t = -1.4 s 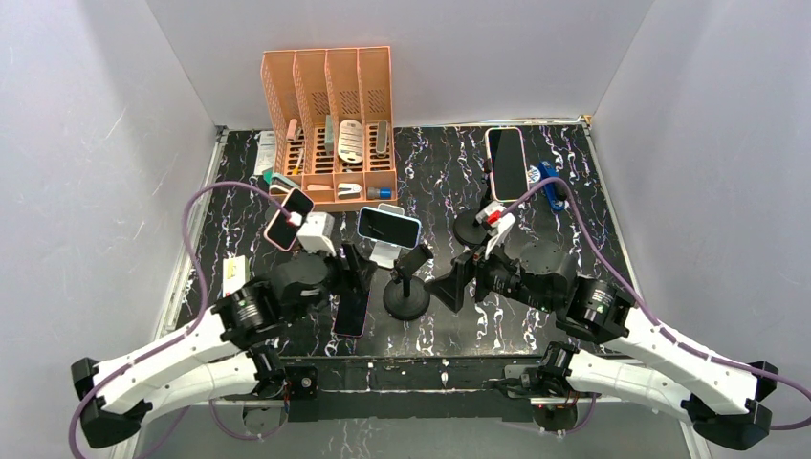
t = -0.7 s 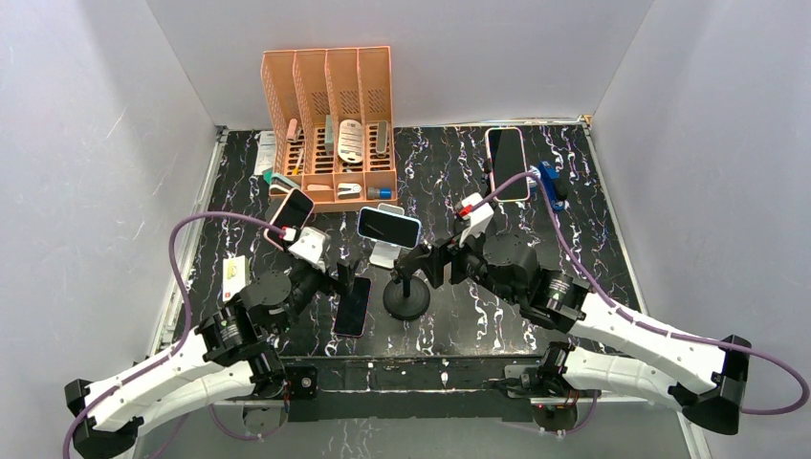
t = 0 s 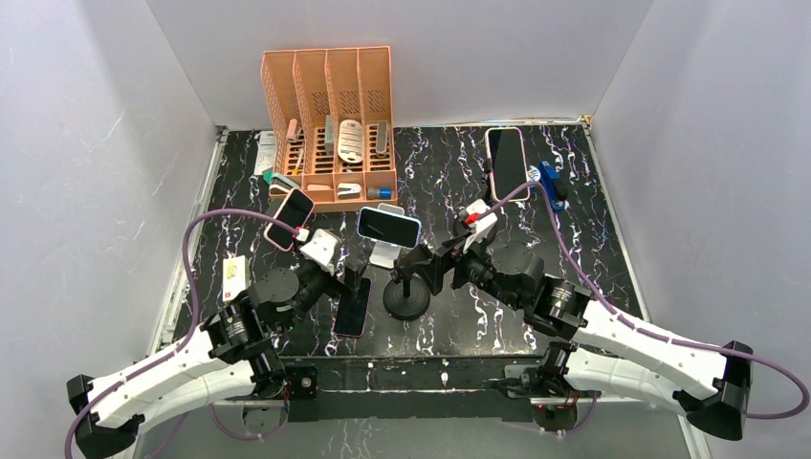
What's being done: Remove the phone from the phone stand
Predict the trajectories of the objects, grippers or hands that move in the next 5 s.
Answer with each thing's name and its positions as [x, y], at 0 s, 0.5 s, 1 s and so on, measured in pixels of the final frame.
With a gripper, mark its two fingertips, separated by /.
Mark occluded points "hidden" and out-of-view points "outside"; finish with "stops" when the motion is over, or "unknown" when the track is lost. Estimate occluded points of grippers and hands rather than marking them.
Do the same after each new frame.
robot's right gripper: [413, 264]/[441, 244] [415, 269]/[443, 249] [421, 257]/[450, 242] [418, 259]/[442, 245] [420, 253]/[438, 242] [424, 251]/[430, 248] [433, 256]/[436, 254] [443, 259]/[446, 257] [429, 272]/[450, 252] [430, 309]/[443, 287] [424, 313]/[437, 294]

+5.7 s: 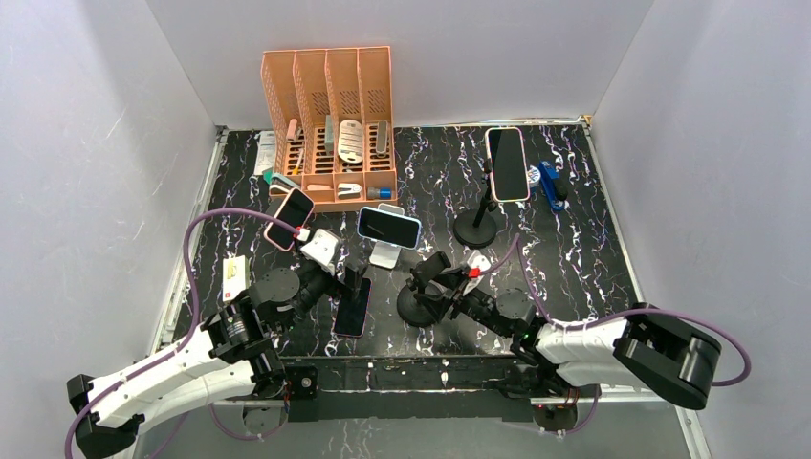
black phone stand with clamp head: [422, 292] [422, 292] [422, 291] [426, 292] [434, 286] [433, 254] [404, 179] [408, 141] [410, 140] [411, 149] [414, 163]
robot's right gripper: [414, 292]/[429, 274] [417, 279]/[432, 261] [411, 277]/[424, 263] [408, 269]/[415, 262] [433, 263]/[440, 256] [414, 238]/[423, 231] [392, 144]/[403, 139] [401, 112]/[412, 109] [405, 111]/[416, 109] [407, 120]/[417, 119] [406, 132]/[416, 130]

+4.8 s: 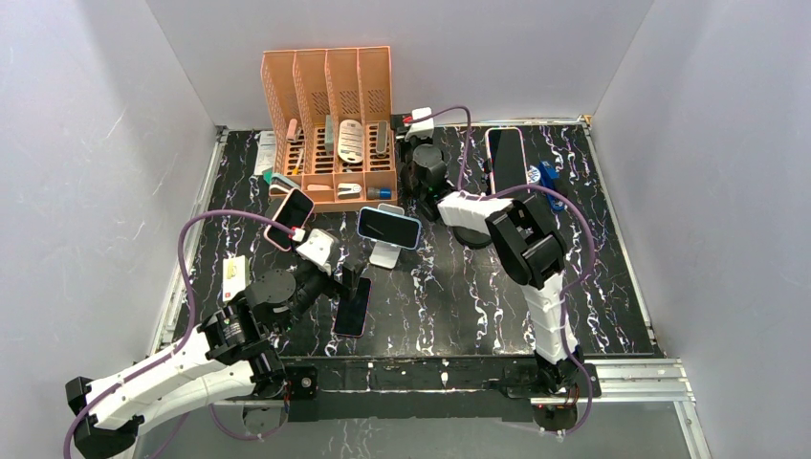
black phone stand with clamp head: [413, 157] [417, 174] [419, 181] stops
robot's right gripper: [406, 127]/[416, 126] [409, 141]/[418, 139] [400, 151]/[426, 146] [395, 158]/[429, 149] [397, 160]/[433, 150] [396, 139]/[432, 129] [458, 124]/[503, 118] [500, 137]/[539, 142] [489, 136]/[526, 139] [484, 143]/[521, 145] [480, 150]/[513, 148]

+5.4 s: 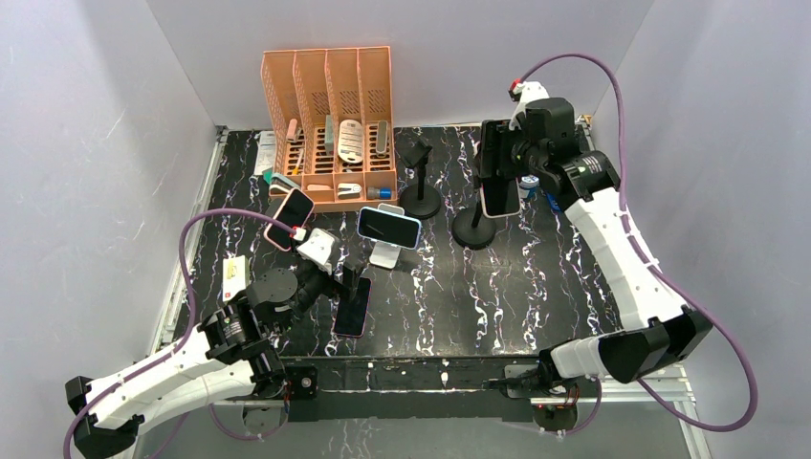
tall black round-base phone stand: [475, 213] [466, 246] [445, 253] [430, 269] stops
large phone in pale pink case: [498, 179] [493, 205] [481, 214] [462, 229] [452, 233] stops
robot's left gripper: [333, 243]/[365, 262] [333, 243]/[365, 262] [333, 237]/[365, 255] [371, 238]/[398, 254] [372, 237]/[398, 251] [373, 235]/[398, 249] [393, 243]/[416, 257] [402, 241]/[422, 254] [412, 240]/[432, 250] [424, 242]/[439, 248] [432, 241]/[440, 244]
robot's right gripper: [476, 161]/[509, 158] [471, 186]/[503, 181] [460, 194]/[490, 189] [438, 212]/[468, 202] [425, 223]/[455, 211] [419, 219]/[449, 208] [414, 217]/[447, 206] [412, 212]/[448, 201] [451, 193]/[490, 186] [460, 205]/[495, 199] [449, 211]/[484, 202]

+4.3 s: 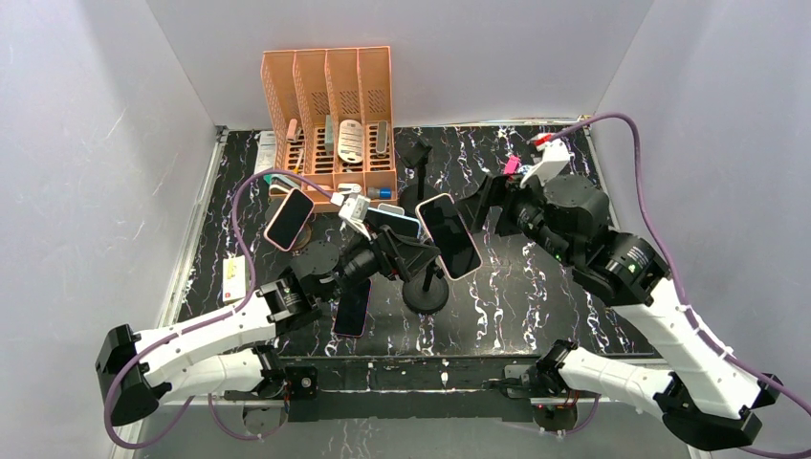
robot's left gripper: [420, 241]/[439, 248] [430, 240]/[439, 244] [433, 242]/[440, 245] [428, 244]/[434, 248] [427, 243]/[434, 249] [426, 244]/[433, 249] [425, 244]/[432, 250] [424, 245]/[431, 250] [423, 243]/[430, 249] [419, 245]/[425, 249] [412, 253]/[413, 254]
robot's right gripper: [457, 202]/[494, 197] [450, 208]/[486, 200] [446, 210]/[482, 201] [435, 210]/[473, 198] [421, 225]/[460, 207] [413, 225]/[454, 207] [413, 227]/[454, 208] [415, 229]/[452, 212] [415, 227]/[450, 212] [417, 225]/[453, 212] [442, 222]/[479, 210]

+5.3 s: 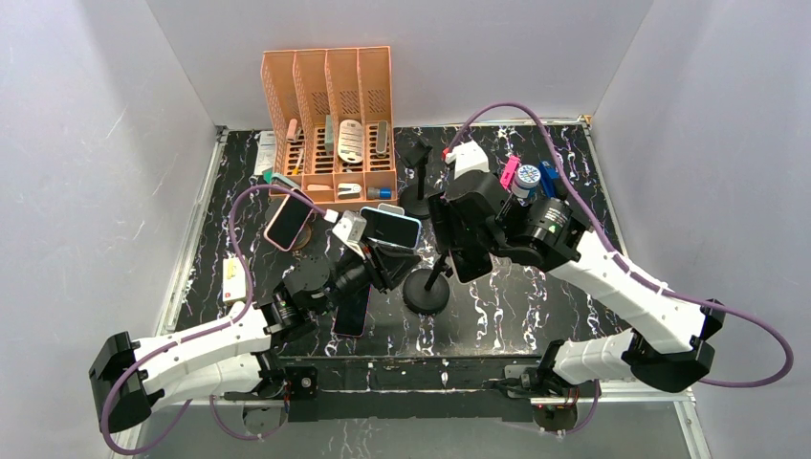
large phone in pale pink case: [463, 241] [447, 243] [446, 243] [445, 243] [444, 242] [445, 242] [445, 242] [442, 240] stops
robot's left gripper: [413, 251]/[420, 256] [419, 257]/[433, 274] [420, 246]/[437, 262] [423, 245]/[436, 256] [430, 248]/[435, 252] [430, 247]/[436, 251] [429, 247]/[435, 250] [428, 247]/[433, 250] stops
robot's right gripper: [438, 227]/[474, 214] [424, 233]/[458, 218] [421, 233]/[456, 219] [420, 233]/[454, 219] [418, 232]/[453, 218] [421, 227]/[460, 213] [427, 229]/[466, 214] [414, 223]/[455, 207] [413, 224]/[451, 209] stops

